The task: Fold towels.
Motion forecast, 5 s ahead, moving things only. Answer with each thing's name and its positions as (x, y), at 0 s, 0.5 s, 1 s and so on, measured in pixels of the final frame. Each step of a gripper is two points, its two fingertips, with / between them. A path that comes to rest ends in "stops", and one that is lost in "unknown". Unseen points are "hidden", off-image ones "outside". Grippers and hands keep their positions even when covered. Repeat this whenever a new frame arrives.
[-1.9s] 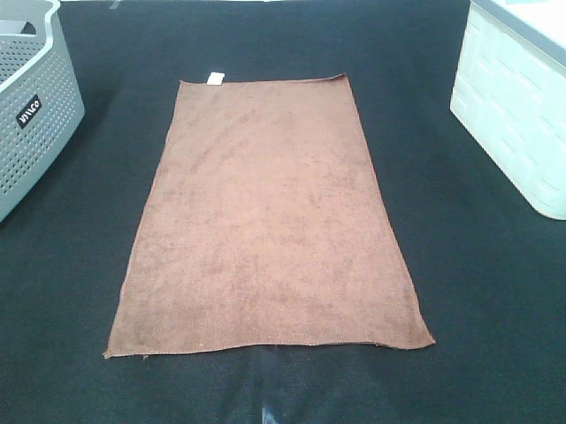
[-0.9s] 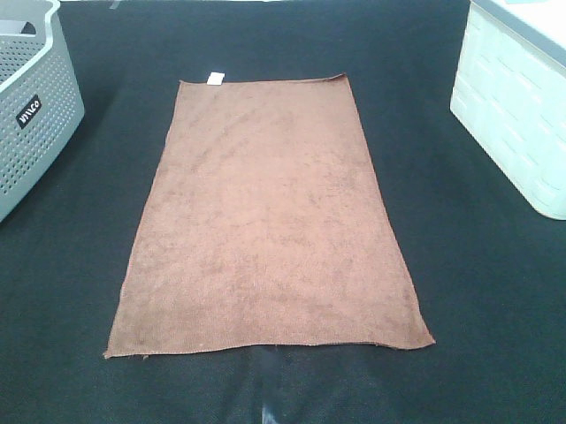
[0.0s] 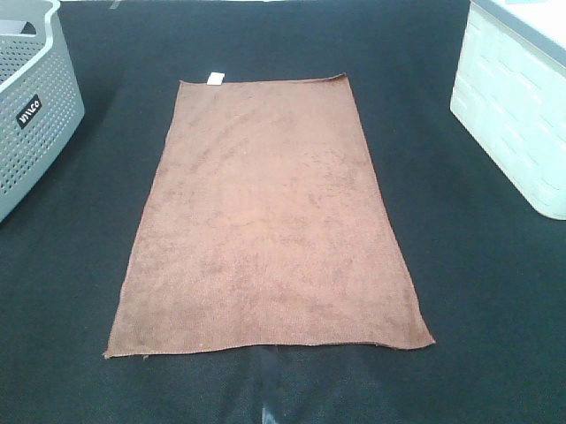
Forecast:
left gripper: outside outside outside outside outside outside (67, 258)/(19, 291) (110, 276)/(63, 305) (137, 286)/(97, 307) (163, 297)/(132, 310) (159, 313)/(152, 319)
right gripper: outside outside outside outside outside outside (496, 292)/(545, 316) (437, 295)/(499, 314) (410, 296)/(461, 313) (382, 298)/(423, 312) (394, 309)/(403, 315)

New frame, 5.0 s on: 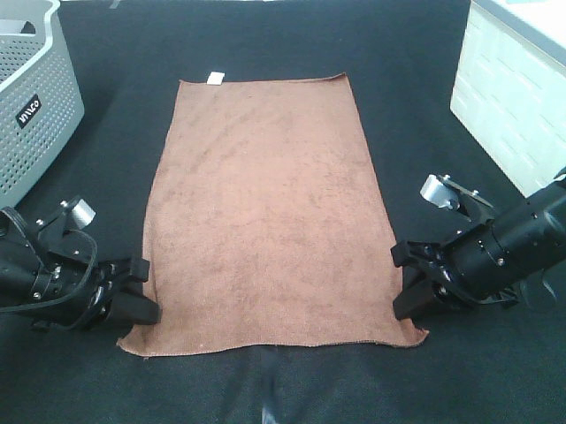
orange-brown towel: (269, 222) (269, 225) (261, 256) (256, 257) (255, 226) (256, 204) (257, 186) (258, 167) (260, 156) stops
left gripper: (159, 313)/(152, 319) (150, 312)/(146, 319) (108, 352)/(103, 362) (88, 344)/(84, 354) (96, 279)/(92, 288) (118, 210)/(115, 217) (149, 143)/(145, 149) (172, 98)/(168, 104) (184, 88)/(179, 93) (187, 90)/(181, 96) (197, 93)/(186, 99)
right gripper: (394, 309)/(403, 315) (396, 309)/(402, 315) (420, 360)/(427, 369) (427, 349)/(433, 359) (415, 266)/(420, 275) (400, 181)/(405, 188) (382, 133)/(388, 139) (365, 102)/(371, 107) (356, 101)/(361, 106) (350, 100)/(358, 105) (345, 105)/(372, 108)

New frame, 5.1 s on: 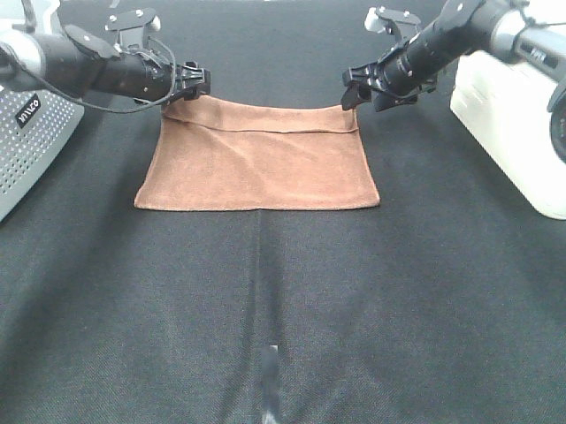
orange-brown towel: (260, 157) (259, 159) (259, 159) (259, 159) (259, 159) (259, 159) (264, 159) (260, 168) (254, 185) (250, 218) (249, 206)
left gripper: (199, 94)/(187, 99) (191, 108)/(156, 114) (178, 141)/(140, 156) (161, 163)/(119, 180) (154, 178)/(110, 193) (171, 184)/(134, 202) (175, 193)/(159, 197) (158, 202)/(151, 203) (134, 218)/(128, 220) (113, 256)/(106, 258) (120, 224)/(114, 226)
right gripper: (344, 107)/(375, 110) (347, 123)/(382, 129) (355, 120)/(391, 128) (369, 129)/(407, 136) (365, 178)/(402, 188) (361, 173)/(396, 182) (357, 187)/(378, 190) (362, 197)/(375, 198) (373, 213)/(380, 215) (387, 250)/(394, 252) (381, 215)/(388, 217)

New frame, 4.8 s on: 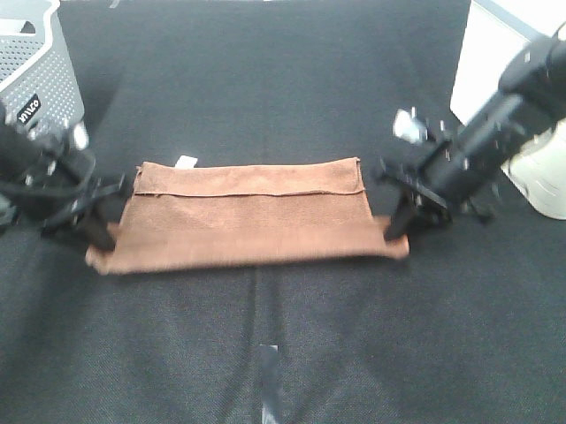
orange-brown towel: (249, 216) (249, 191) (248, 178) (247, 182) (247, 184) (247, 184) (235, 181) (226, 173) (222, 162) (243, 169) (254, 174)
left gripper: (113, 246)/(107, 249) (130, 190)/(124, 192) (144, 157)/(128, 161) (156, 161)/(114, 172) (165, 169)/(115, 184) (161, 180)/(136, 186) (141, 166)/(131, 169) (149, 133)/(142, 137) (179, 94)/(172, 99) (254, 114)/(242, 119) (294, 94)/(252, 115)
right gripper: (386, 237)/(394, 238) (374, 183)/(381, 184) (363, 156)/(377, 160) (354, 168)/(386, 178) (351, 174)/(392, 186) (354, 174)/(394, 185) (354, 175)/(395, 185) (355, 174)/(396, 184) (356, 172)/(397, 182) (354, 164)/(395, 176) (345, 147)/(385, 163)

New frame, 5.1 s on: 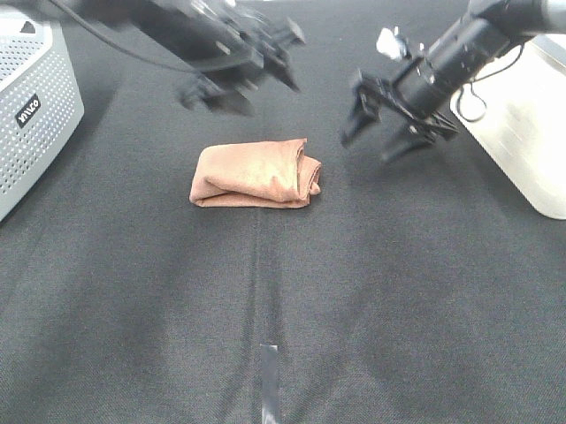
left gripper: (298, 89)/(251, 113) (185, 39)/(137, 62) (172, 45)/(124, 65) (172, 48)/(124, 68) outside outside outside outside outside outside outside
right gripper: (344, 144)/(384, 161) (260, 115)/(302, 141) (256, 150)/(289, 176) (296, 148)/(330, 167) (344, 119)/(388, 129) (392, 89)/(445, 91) (484, 104)/(525, 112) outside outside outside outside

